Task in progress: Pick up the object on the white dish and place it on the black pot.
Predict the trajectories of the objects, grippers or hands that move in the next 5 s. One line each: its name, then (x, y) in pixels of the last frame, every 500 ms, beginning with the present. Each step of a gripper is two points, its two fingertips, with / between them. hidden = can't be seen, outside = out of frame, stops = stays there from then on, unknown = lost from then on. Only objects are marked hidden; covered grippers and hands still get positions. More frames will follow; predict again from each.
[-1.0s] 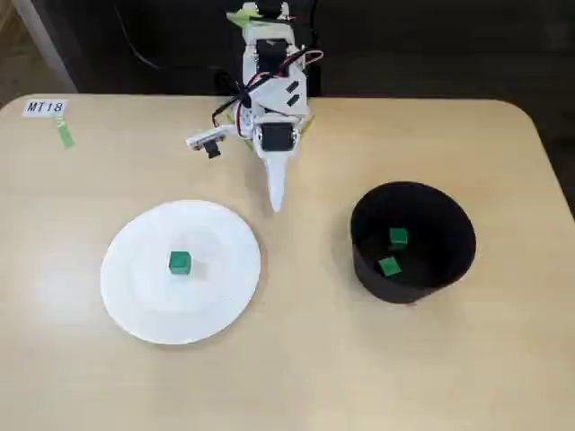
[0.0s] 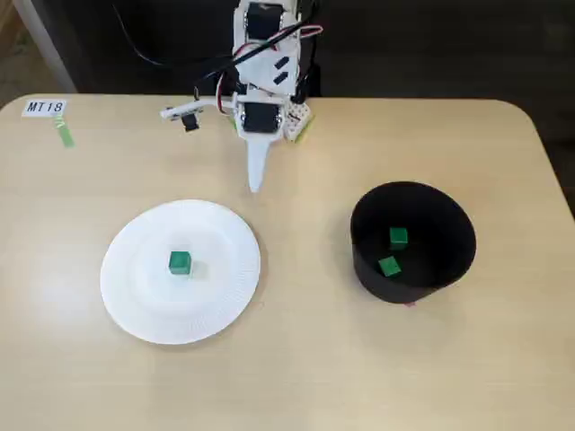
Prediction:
small green cube: (180, 262) (180, 262) (180, 262) (180, 262) (180, 262) (180, 262) (180, 262) (181, 263) (183, 254) (270, 241) (356, 227)
gripper: (253, 189)/(253, 189) (214, 180)/(214, 180) (193, 196)/(193, 196) (173, 218)/(173, 218) (196, 231)/(187, 258) (194, 231)/(181, 277) (186, 237)/(171, 286) (186, 240)/(173, 285) (183, 248)/(179, 260) (175, 254)/(169, 266) (339, 232)/(343, 242)

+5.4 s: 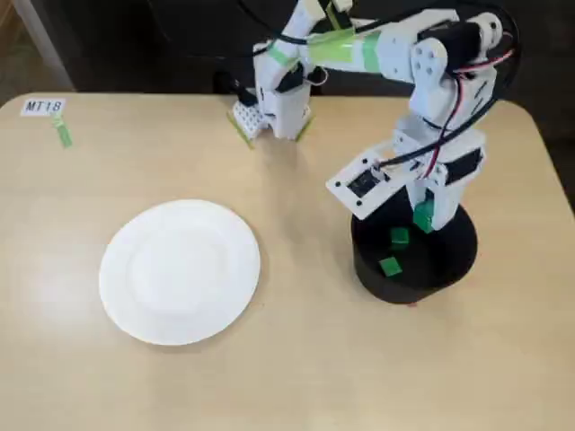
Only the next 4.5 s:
small green cube: (425, 216) (415, 234) (406, 247) (403, 251) stops
gripper: (421, 214)/(431, 223) (407, 236)/(415, 246) (409, 235)/(441, 274) (422, 161)/(422, 161) outside (275, 87)/(275, 87) (275, 192)/(275, 192) (278, 206)/(278, 206) stops

